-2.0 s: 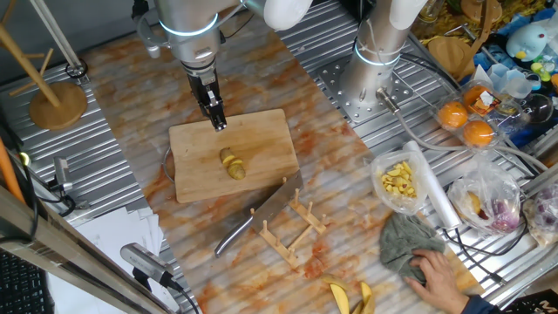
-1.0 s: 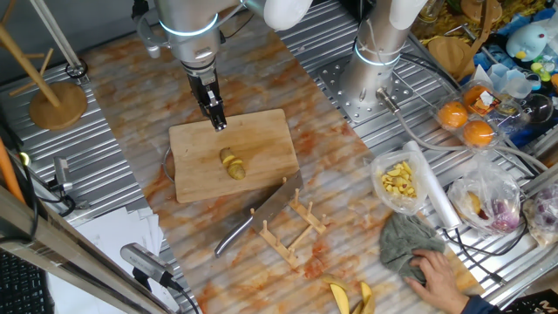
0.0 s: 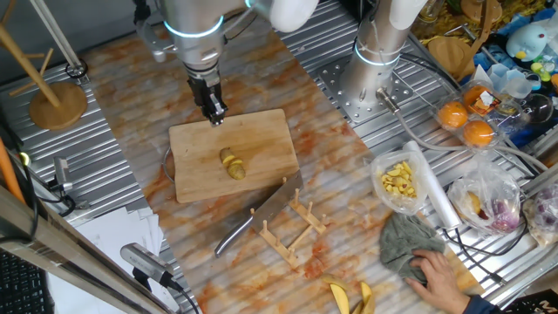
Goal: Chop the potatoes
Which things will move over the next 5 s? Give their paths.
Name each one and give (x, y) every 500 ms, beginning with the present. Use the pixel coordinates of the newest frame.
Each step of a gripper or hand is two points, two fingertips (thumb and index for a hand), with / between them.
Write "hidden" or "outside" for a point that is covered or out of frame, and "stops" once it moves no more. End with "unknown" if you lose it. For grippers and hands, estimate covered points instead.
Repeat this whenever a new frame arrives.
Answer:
gripper: (217, 126)/(207, 113) (216, 128)/(216, 127) (221, 140)/(221, 140) (221, 141)/(221, 141) (220, 141)/(220, 141) (221, 140)/(221, 140) (225, 146)/(225, 146) (249, 173)/(238, 166) (264, 186)/(252, 179) (273, 201)/(262, 193) (276, 205)/(265, 197)

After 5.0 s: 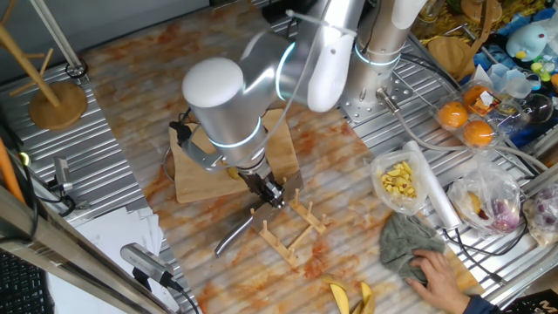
steel cleaver: (263, 210) (263, 210) (263, 210) (263, 210) (263, 210) (263, 210) (263, 210) (263, 211) (262, 210) (259, 204) (257, 196)
gripper: (276, 205)/(265, 197) (277, 210)/(266, 202) (277, 213)/(267, 204) (275, 212)/(270, 208) (275, 212)/(270, 208) (275, 212)/(270, 208) (276, 213)/(270, 208) (275, 213)/(270, 209) (274, 211)/(272, 210) (272, 206)/(272, 206) (271, 200)/(271, 200)

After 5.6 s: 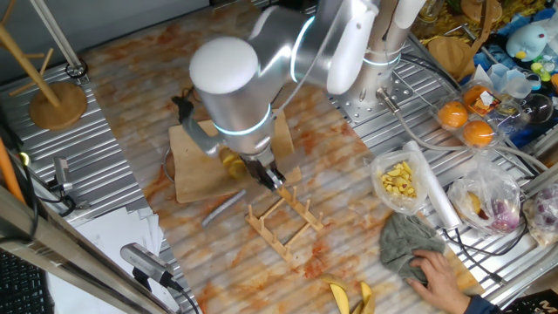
steel cleaver: (255, 186) (243, 168) (232, 150) (223, 136) (222, 139) (222, 141) (222, 140) (221, 142) stops
wooden peg rack: (284, 222) (284, 222) (284, 222) (283, 222) (284, 230) (284, 235) stops
hand on the left: outside outside outside (294, 253)/(280, 245) (354, 276)/(337, 269) (390, 290)/(371, 283) outside outside outside outside outside
gripper: (266, 180)/(266, 180) (240, 151)/(240, 150) (227, 135)/(227, 135) (233, 138)/(232, 138) (232, 142)/(232, 142) (232, 142)/(232, 142) (232, 143)/(232, 142) (230, 149)/(230, 149) stops

